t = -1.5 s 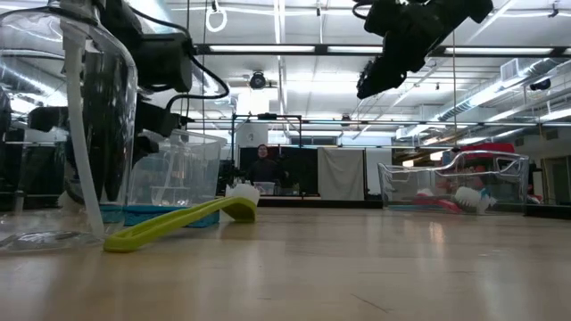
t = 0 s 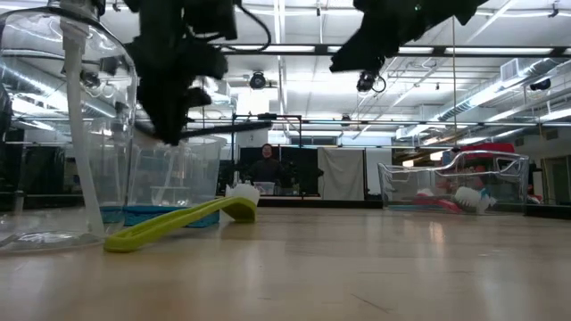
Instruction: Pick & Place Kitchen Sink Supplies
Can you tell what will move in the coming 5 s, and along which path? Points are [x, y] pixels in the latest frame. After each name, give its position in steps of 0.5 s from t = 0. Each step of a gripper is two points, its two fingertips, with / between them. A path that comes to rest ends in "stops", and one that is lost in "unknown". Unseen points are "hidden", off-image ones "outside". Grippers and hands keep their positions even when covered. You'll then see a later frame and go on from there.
black dish brush with white bristles: [192, 132] hidden hidden [305, 4] [311, 18] [314, 25] [314, 28] [316, 31] [323, 42] [329, 53] [360, 91]
robot's left gripper: [174, 146]/[169, 145] [255, 70]/[254, 68] outside outside [337, 7]/outside [333, 21]/[333, 15] [333, 20]/[332, 14] [333, 22]/[333, 16] [330, 35]/[332, 14] [300, 27]/[303, 6] [294, 27]/[297, 7]
robot's right gripper: [332, 61]/[331, 71] outside outside outside outside outside outside outside outside [329, 0]/[331, 7] [347, 69]/[351, 73]

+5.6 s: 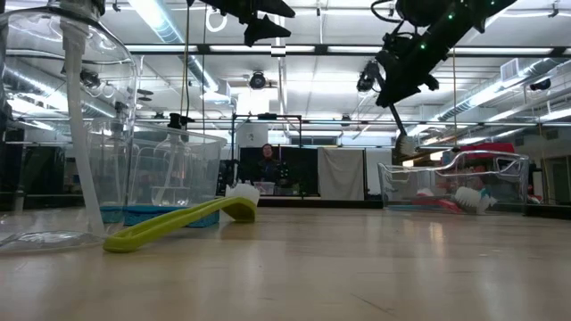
black dish brush with white bristles: [397, 120] [411, 112] [424, 106] [435, 111] [449, 123] [454, 136] [454, 156] [451, 176] [449, 197] stops
robot's right gripper: [377, 105]/[381, 106] [385, 89]/[386, 87] [406, 104]/[405, 99] [427, 118]/[421, 114] [453, 127]/[444, 125] [461, 144]/[451, 144] [454, 151]/[443, 150] [448, 153]/[438, 151] [436, 142]/[427, 139] [396, 105]/[391, 100] [351, 51]/[351, 55]

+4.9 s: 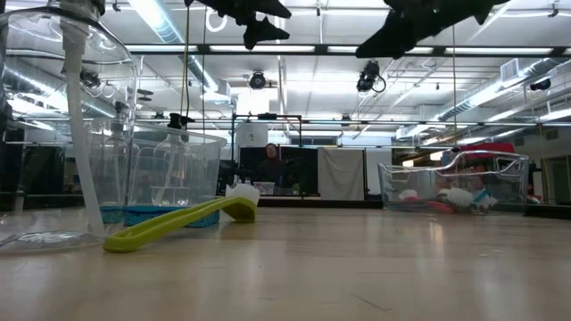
robot's left gripper: [288, 38]/[290, 17] [268, 44]/[267, 33] [246, 61]/[244, 56] [225, 72]/[225, 71] [211, 79]/[211, 77] [200, 72]/[199, 71] [194, 67]/[193, 65] [214, 65]/[209, 58] [254, 90]/[242, 75] [252, 128]/[248, 107] [261, 88]/[259, 63]
robot's right gripper: [356, 53]/[356, 56] [335, 74]/[334, 78] [324, 96]/[324, 101] [319, 94]/[319, 99] [309, 83]/[309, 88] [305, 76]/[306, 82] [304, 62]/[303, 68] [304, 70]/[304, 75] [316, 90]/[316, 94] [316, 90]/[316, 94] [319, 69]/[314, 74]

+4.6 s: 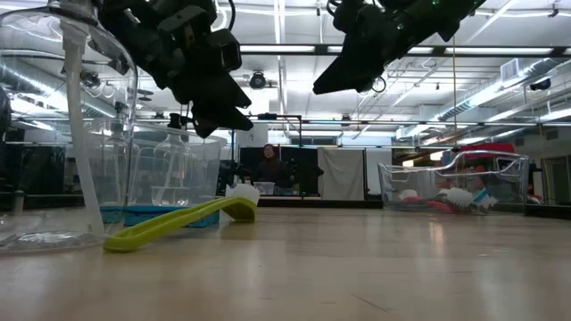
blue sponge: [161, 216] [161, 216] [161, 216] [161, 216] [161, 216] [161, 216] [161, 216] [160, 214] [159, 212] [167, 200] [191, 170]
green dish brush: [186, 218] [186, 218] [186, 218] [186, 218] [186, 218] [186, 218] [186, 218] [186, 218] [186, 218] [194, 217] [203, 217]
robot's left gripper: [252, 129]/[249, 107] [265, 75]/[263, 51] [272, 49]/[269, 26] [225, 95]/[220, 74] [155, 135]/[147, 117] [138, 176]/[127, 170] [151, 201]/[140, 195] [141, 217]/[130, 214] [132, 226]/[125, 223] [135, 216]/[134, 216] [167, 166]/[167, 166]
robot's right gripper: [315, 87]/[315, 91] [318, 69]/[312, 74] [321, 69]/[309, 76] [320, 81]/[311, 86] [318, 91]/[313, 93] [318, 93]/[313, 94] [318, 93]/[313, 94] [318, 93]/[313, 95] [317, 96]/[314, 96] [317, 95]/[313, 95] [307, 84]/[309, 85]

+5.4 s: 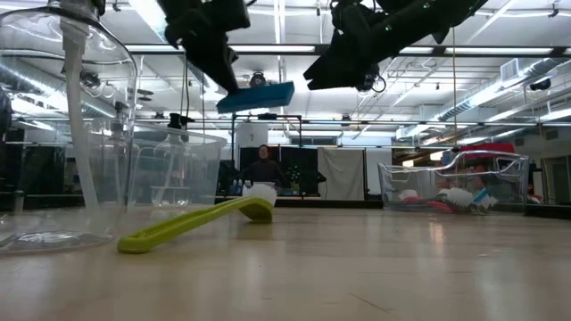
blue sponge: [256, 97] [261, 88] [272, 88] [283, 88] [292, 88] [292, 89] [292, 88] [300, 83] [310, 79] hidden hidden
robot's left gripper: [237, 95]/[237, 95] [244, 84]/[244, 84] [258, 75]/[258, 75] [272, 86]/[272, 86] [272, 87]/[272, 87] [272, 87]/[272, 87] [273, 85]/[273, 85] [276, 80]/[277, 78] [281, 41]/[285, 27] outside outside
robot's right gripper: [305, 77]/[309, 87] [301, 71]/[309, 89] [299, 56]/[304, 77] [292, 71]/[299, 92] [292, 72]/[298, 92] [294, 78]/[297, 86] [295, 80]/[295, 80] [297, 72]/[297, 72] [319, 73]/[319, 74] [373, 41]/[372, 43] outside

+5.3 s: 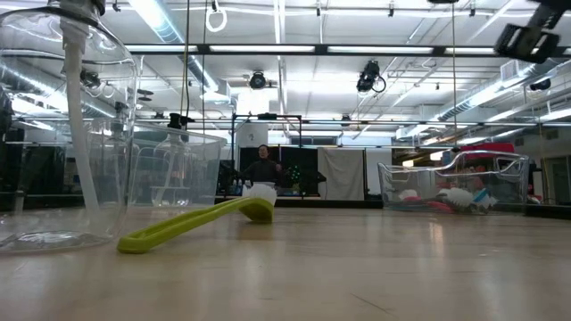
robot's left gripper: outside outside outside outside outside outside outside outside outside [269, 38]/[284, 10] [258, 91]/[288, 65]
robot's right gripper: outside outside outside outside outside outside outside outside/[553, 45] [436, 64]/[422, 77] [427, 74]/[415, 83] [416, 86]/[406, 88]

